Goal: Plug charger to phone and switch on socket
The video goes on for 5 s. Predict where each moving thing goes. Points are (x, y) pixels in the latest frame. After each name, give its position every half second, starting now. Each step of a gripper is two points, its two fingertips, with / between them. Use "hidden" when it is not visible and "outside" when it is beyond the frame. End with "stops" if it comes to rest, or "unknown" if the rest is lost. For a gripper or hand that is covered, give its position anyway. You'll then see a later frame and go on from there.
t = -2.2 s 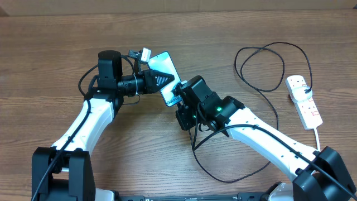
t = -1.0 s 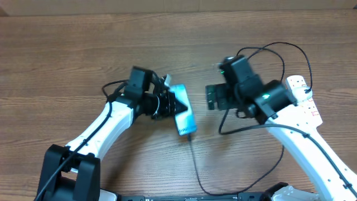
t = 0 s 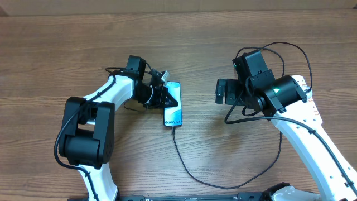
smartphone with blue screen: (172, 104) (171, 109) (170, 110) (169, 112) (169, 114) (169, 114) (170, 113) stops
black charger cable plug: (173, 130) (171, 135) (171, 136) (171, 137) (172, 139) (172, 139) (173, 138) stops
robot's left gripper: (176, 104)/(176, 104) (174, 110)/(174, 110) (173, 111)/(173, 111) (170, 116)/(173, 115) (167, 116)/(173, 115) (164, 116)/(171, 114) (162, 115)/(170, 111) (160, 110)/(172, 104) (143, 102)/(155, 98) (97, 60)/(118, 57) (39, 131)/(83, 118)
robot's right gripper: (219, 92)/(248, 94) (217, 89)/(247, 90) (216, 84)/(245, 86) (216, 84)/(245, 86) (216, 85)/(246, 87) (217, 86)/(246, 88) (217, 86)/(246, 88) (209, 77)/(237, 79) (219, 81)/(231, 82) (291, 97)/(291, 97) (324, 102)/(324, 102)

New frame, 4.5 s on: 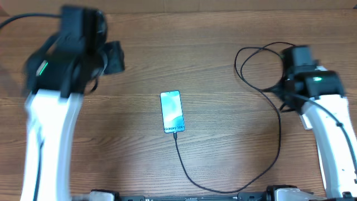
robot's left gripper: (97, 60)/(118, 57) (39, 131)/(83, 118) (32, 139)/(78, 125) stops
robot's right gripper: (291, 97)/(291, 97) (324, 102)/(324, 102) (318, 100)/(318, 100) (312, 100)/(312, 100) (310, 100)/(310, 100) (317, 90)/(317, 90) (316, 92)/(316, 92) (315, 98)/(315, 98) (312, 99)/(312, 99) (311, 101)/(311, 101) (309, 102)/(309, 102)

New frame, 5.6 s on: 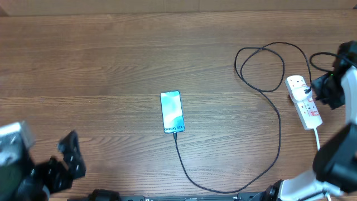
robot's left gripper: (25, 150)/(73, 136) outside outside outside stops
robot's right gripper: (323, 100)/(323, 100) (342, 62)/(342, 62) outside outside (354, 114)/outside outside outside outside outside (290, 104)/(318, 108) (273, 108)/(296, 116)

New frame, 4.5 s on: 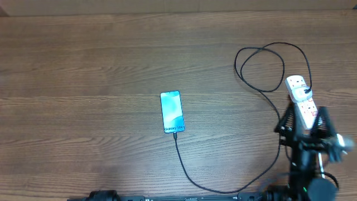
robot's left gripper: outside outside outside outside outside outside outside (64, 142)/(92, 128) (83, 120)/(113, 115) (93, 119)/(122, 117) (94, 118)/(124, 118)
robot's right gripper: (290, 104)/(318, 108) (273, 108)/(296, 116) (273, 108)/(296, 116) (271, 109)/(299, 115) stops

